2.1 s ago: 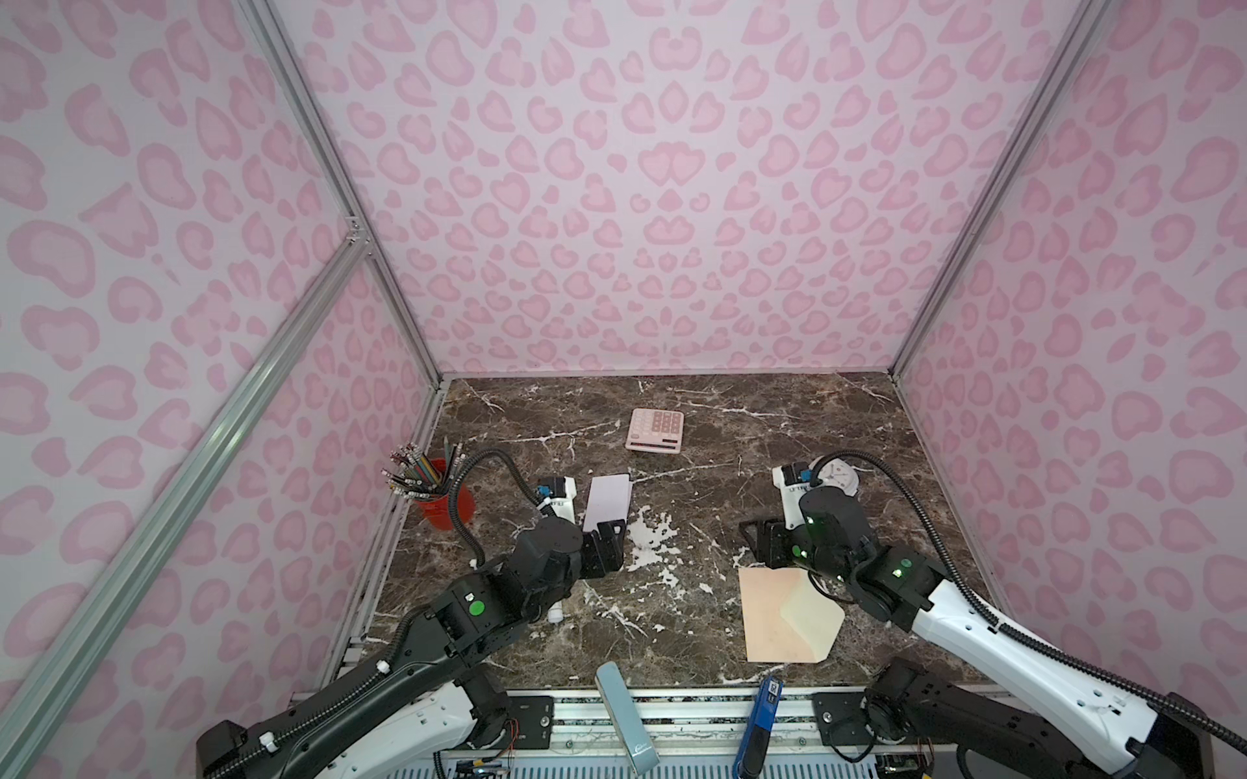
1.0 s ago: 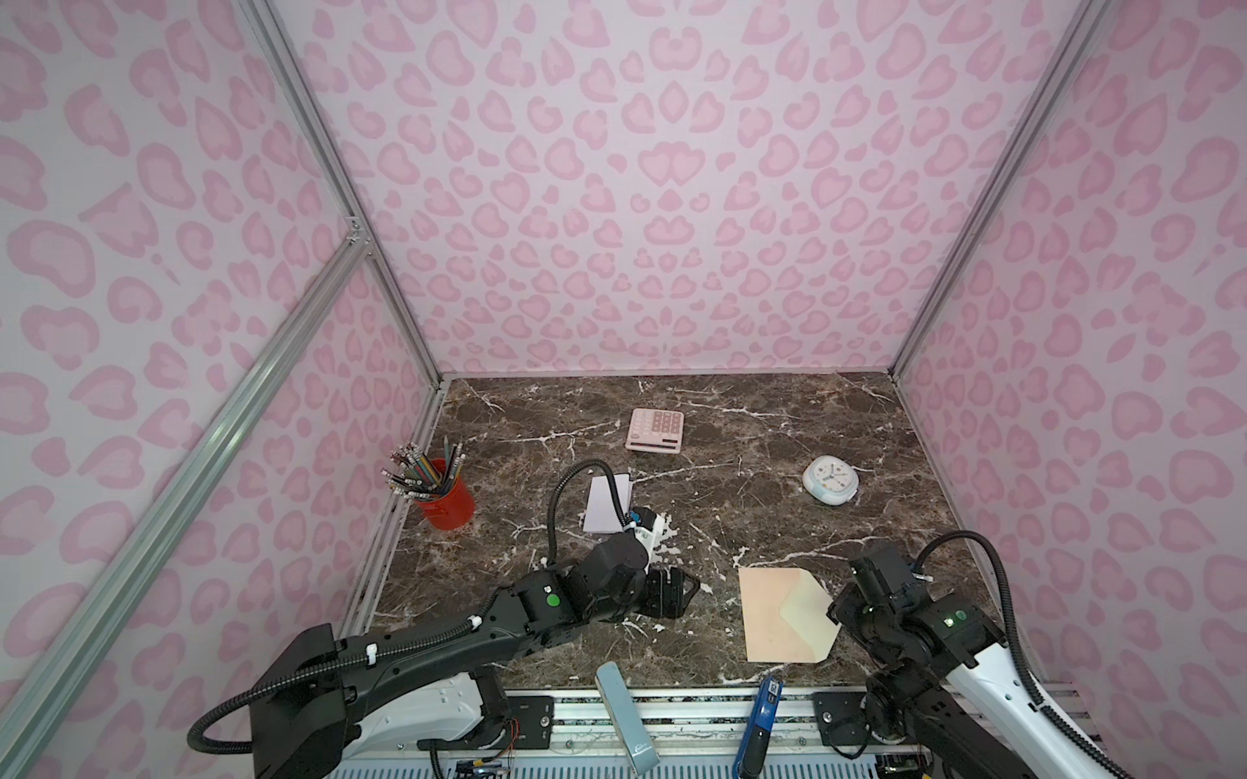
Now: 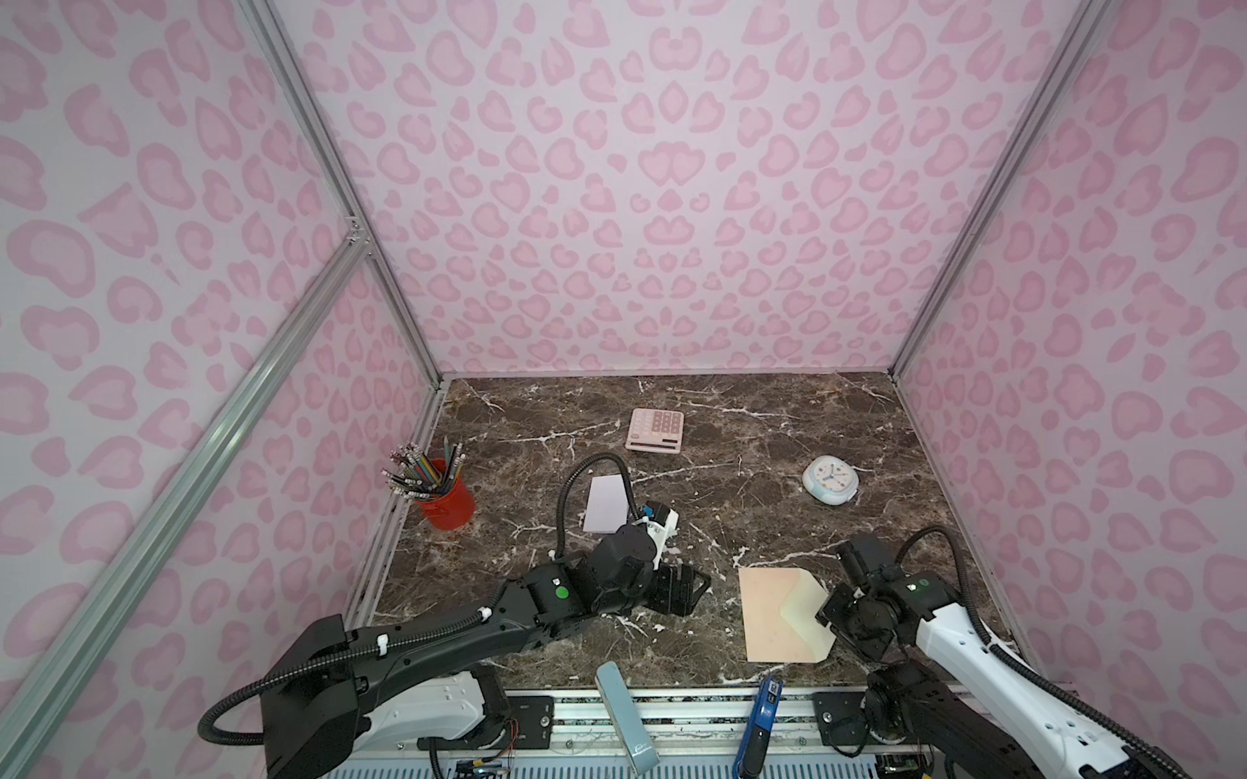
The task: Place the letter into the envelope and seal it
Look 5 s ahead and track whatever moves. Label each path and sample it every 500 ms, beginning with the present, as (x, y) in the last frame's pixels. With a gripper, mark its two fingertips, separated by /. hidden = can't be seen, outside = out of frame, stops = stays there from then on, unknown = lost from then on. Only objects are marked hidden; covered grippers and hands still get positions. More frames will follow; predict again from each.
peach envelope: (787, 615) (782, 612) (769, 605) (756, 597) (730, 587) (699, 576) (676, 563) stops
robot's left gripper: (671, 570)/(710, 581) (672, 569)/(710, 582) (672, 571)/(711, 582) (671, 567)/(709, 579) (658, 562)/(697, 573) (618, 553)/(658, 561) (592, 554)/(635, 561) (579, 550)/(624, 556) (556, 535)/(603, 534) (540, 522)/(582, 512) (541, 521)/(581, 510)
robot's right gripper: (820, 620)/(844, 642) (813, 620)/(832, 637) (812, 616)/(819, 623) (805, 612)/(806, 613) (781, 593)/(781, 593) (744, 586)/(745, 586) (717, 577)/(718, 577) (717, 564)/(733, 577) (694, 521)/(712, 526) (627, 501)/(642, 503) (614, 496)/(629, 498)

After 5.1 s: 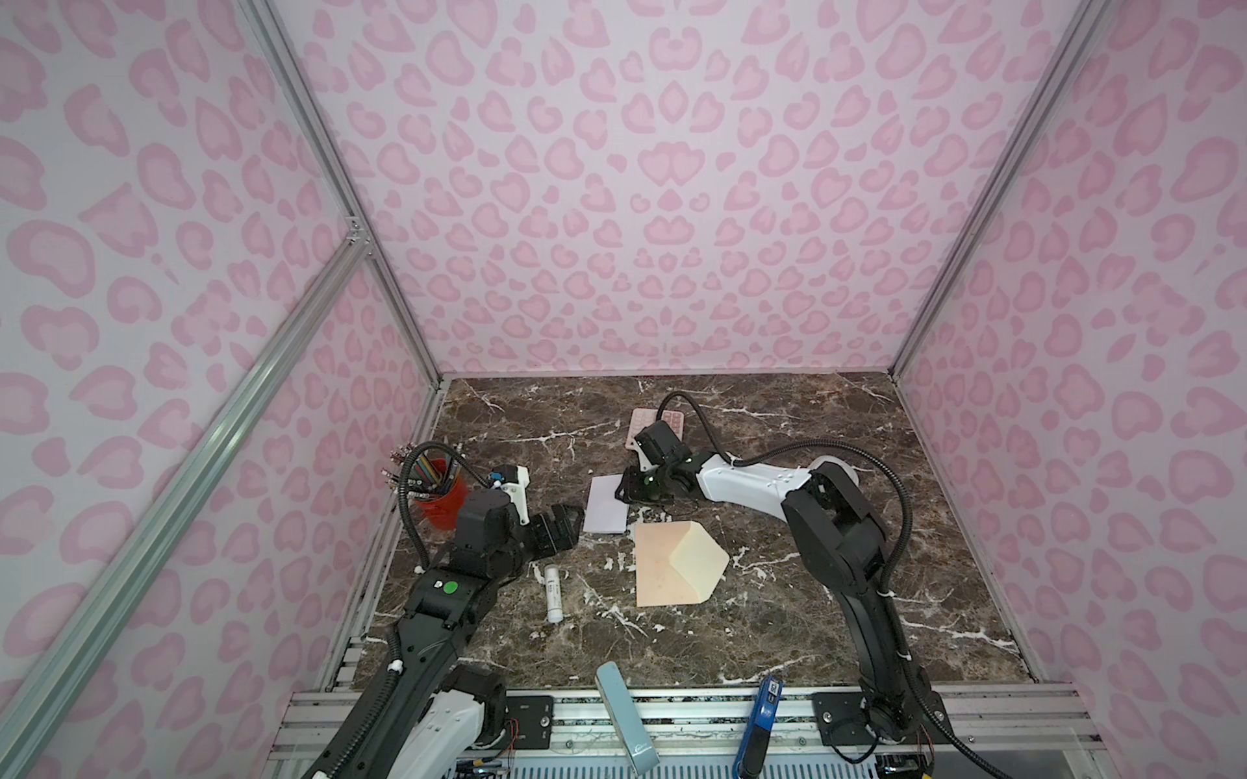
white folded letter: (608, 502) (609, 499) (622, 494) (637, 506) (641, 518) (647, 524) (648, 521) (651, 518) stops
robot's left gripper: (542, 522)/(582, 510) (543, 522)/(582, 510) (548, 521)/(584, 514) (582, 512)/(601, 508) (622, 511)/(634, 510) (630, 507)/(633, 507) (633, 506)/(634, 506) (636, 504)/(636, 504) (640, 502)/(641, 501) stops
robot's right gripper: (615, 496)/(630, 498) (614, 498)/(620, 499) (623, 483)/(624, 483) (649, 499)/(649, 499) (655, 511)/(655, 511) (661, 516)/(663, 516) (676, 526)/(694, 530) (675, 512)/(688, 513) (672, 515)/(687, 519) (648, 528)/(657, 528) (650, 525)/(654, 525)

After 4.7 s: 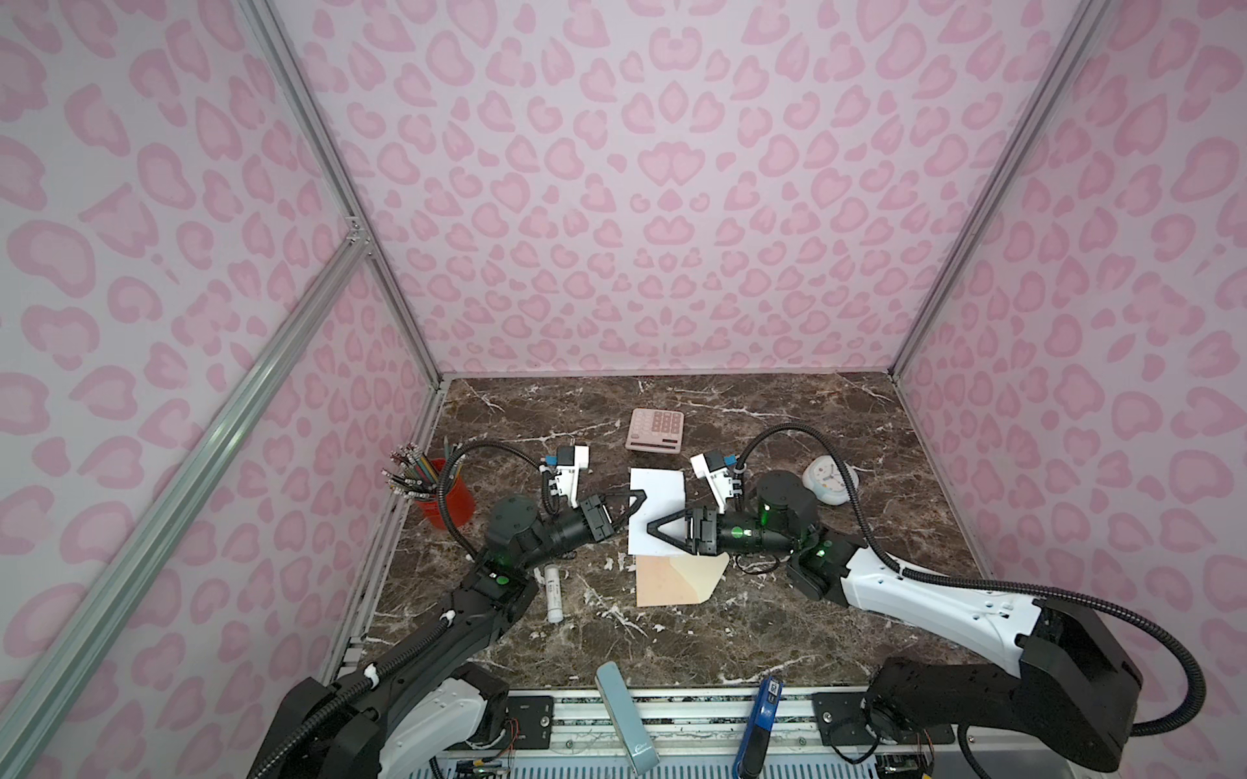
white folded letter: (657, 512) (659, 516) (671, 512) (703, 526) (720, 548) (717, 556) (714, 557) stops
robot's left gripper: (645, 496)/(645, 496) (646, 499)/(646, 499) (642, 501)/(650, 500) (616, 512)/(639, 508) (625, 541)/(649, 536) (636, 551)/(654, 547) (631, 556)/(651, 552) (630, 551)/(647, 549) (643, 551)/(653, 550) stops
robot's right gripper: (648, 527)/(656, 527) (651, 525)/(654, 525) (660, 520)/(660, 520) (701, 528)/(702, 528) (722, 559)/(723, 559) (715, 564)/(715, 564) (710, 564)/(711, 564) stops

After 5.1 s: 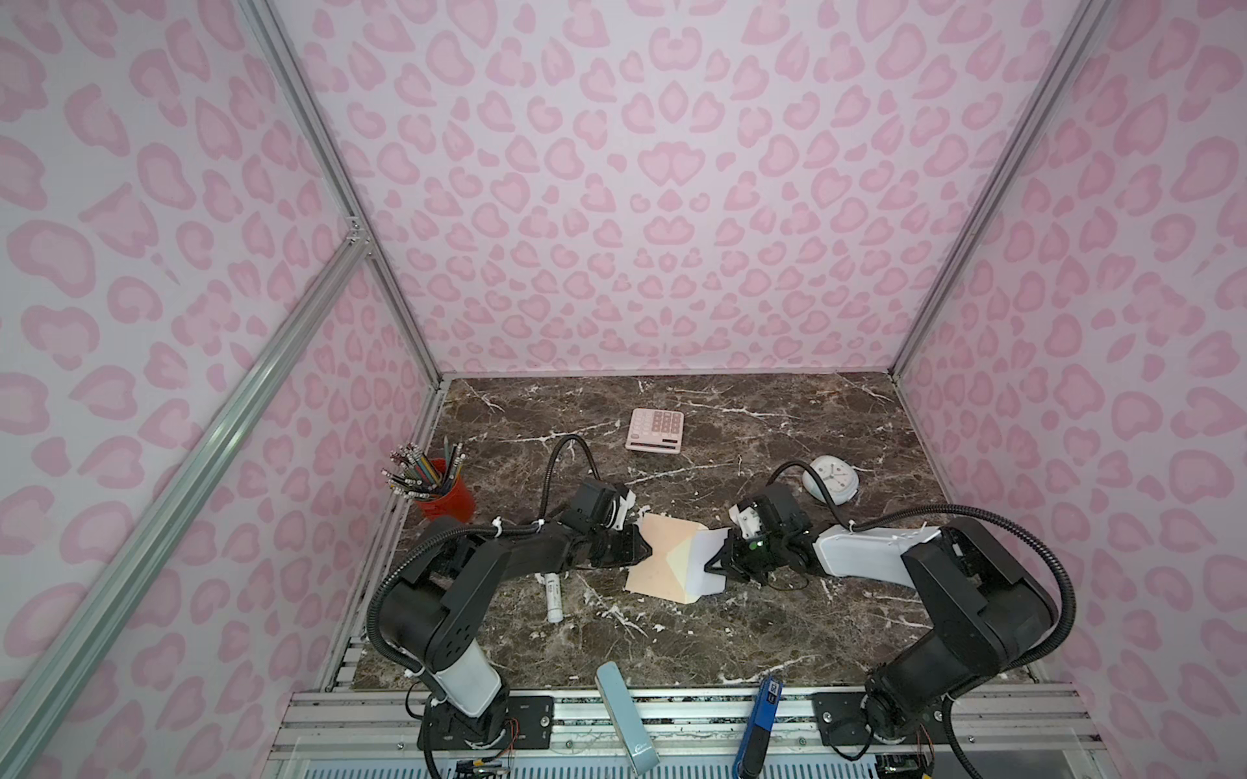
white folded letter: (705, 561) (701, 561) (696, 561) (692, 561) (692, 559) (692, 559) (691, 559) (687, 557) (683, 557) stops
robot's right gripper: (705, 569)/(706, 569) (703, 571)/(703, 571) (697, 568)/(698, 569) (688, 567)/(690, 568) (688, 561)/(700, 567) (698, 565)/(711, 571) (696, 565)/(710, 571) (692, 561)/(706, 567) (686, 562)/(701, 568) (681, 559)/(695, 565) (675, 557)/(690, 563)

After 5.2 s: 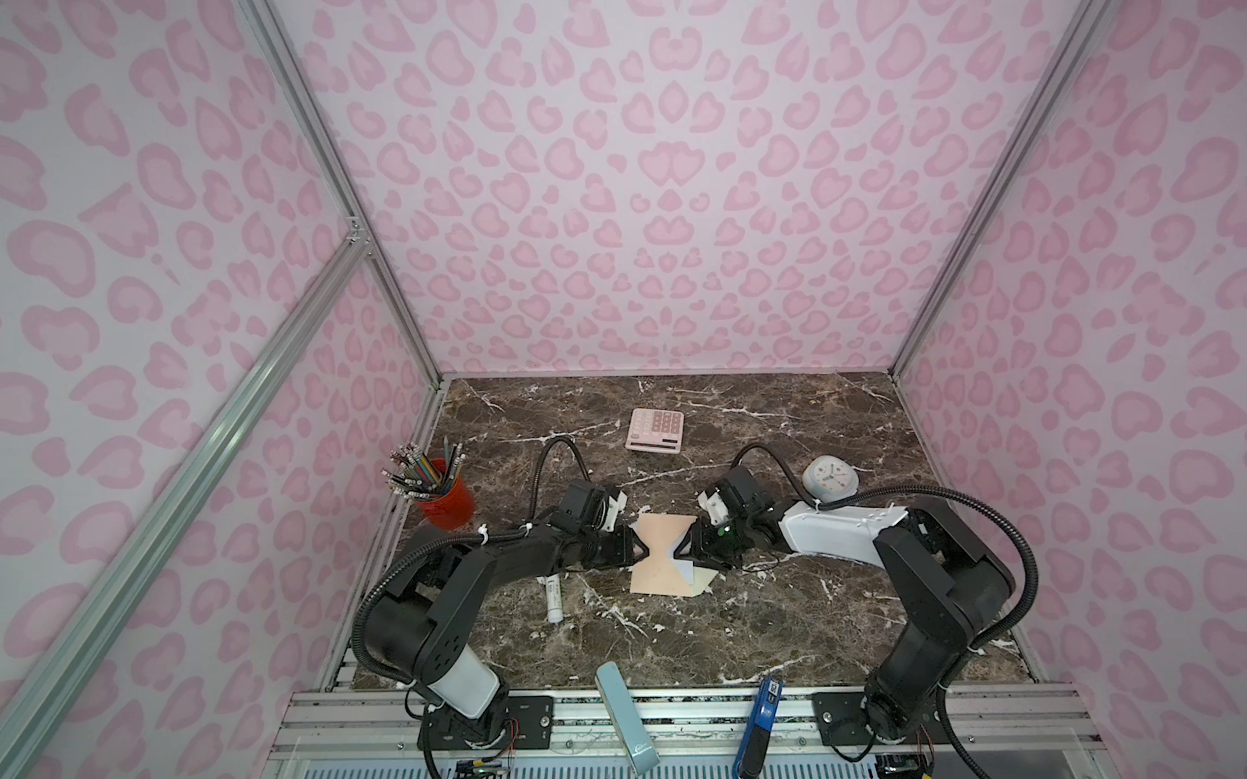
robot's left gripper: (635, 556)/(649, 554) (637, 557)/(651, 554) (637, 557)/(651, 555) (638, 554)/(652, 552) (633, 544)/(650, 541) (633, 542)/(651, 539) (636, 541)/(652, 538) (636, 540)/(653, 536) (627, 523)/(648, 520) (569, 539)/(596, 535) (541, 582)/(570, 576)
robot's right gripper: (675, 556)/(689, 563) (669, 555)/(684, 562) (665, 553)/(681, 560) (670, 549)/(690, 555) (672, 533)/(693, 539) (671, 533)/(692, 539) (659, 533)/(679, 540) (659, 528)/(679, 535) (676, 522)/(698, 528) (675, 545)/(696, 541) (640, 601)/(658, 571)

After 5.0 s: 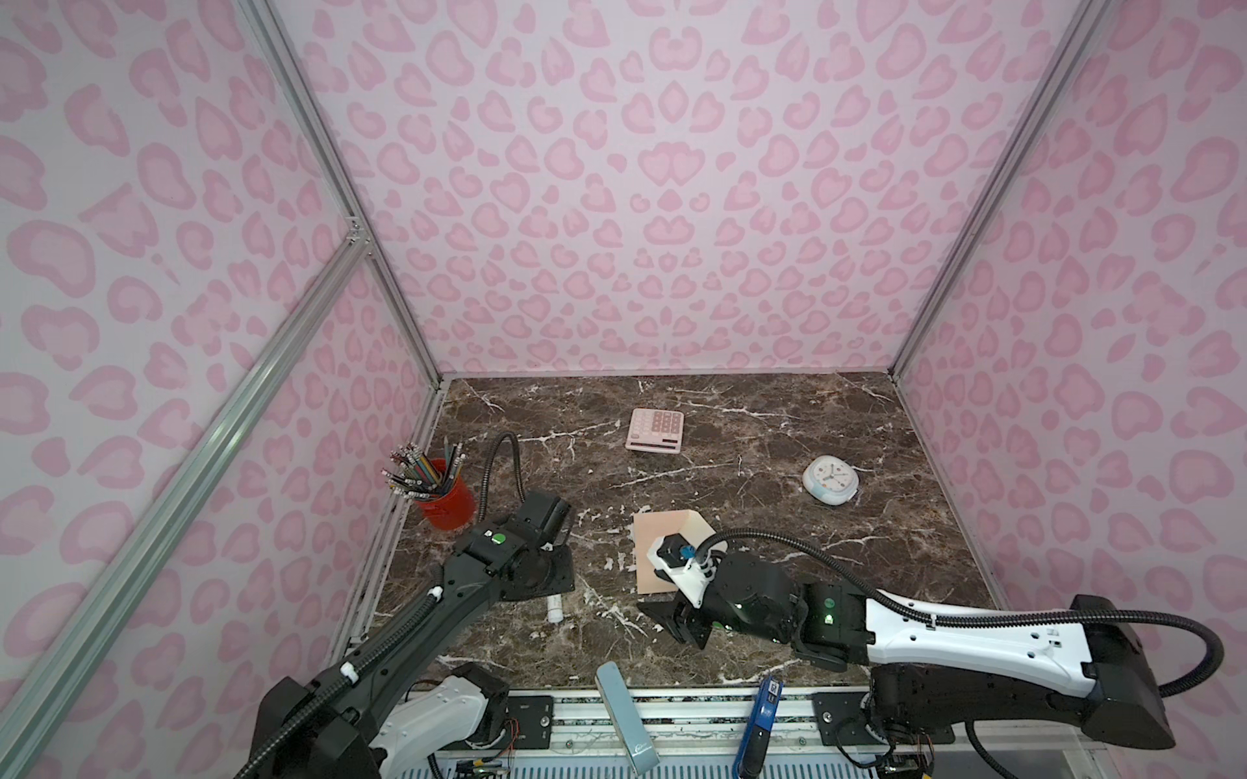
white glue stick: (553, 594) (553, 594) (553, 594) (554, 594) (555, 594) (563, 578) (597, 514) (650, 485) (686, 482) (693, 483) (698, 485)
robot's left gripper: (542, 583)/(569, 577) (539, 595)/(567, 590) (543, 596)/(562, 592) (548, 593)/(562, 591) (552, 597)/(569, 595) (555, 596)/(570, 594) (595, 508)/(609, 509) (666, 476)/(679, 482) (695, 471)/(707, 480) (704, 474)/(716, 483) (710, 478)/(722, 488)
robot's right gripper: (638, 605)/(655, 574) (637, 620)/(651, 587) (649, 610)/(663, 578) (652, 601)/(668, 571) (652, 590)/(669, 561) (650, 578)/(668, 551) (689, 498)/(716, 487) (700, 455)/(727, 454) (693, 456)/(720, 455) stops

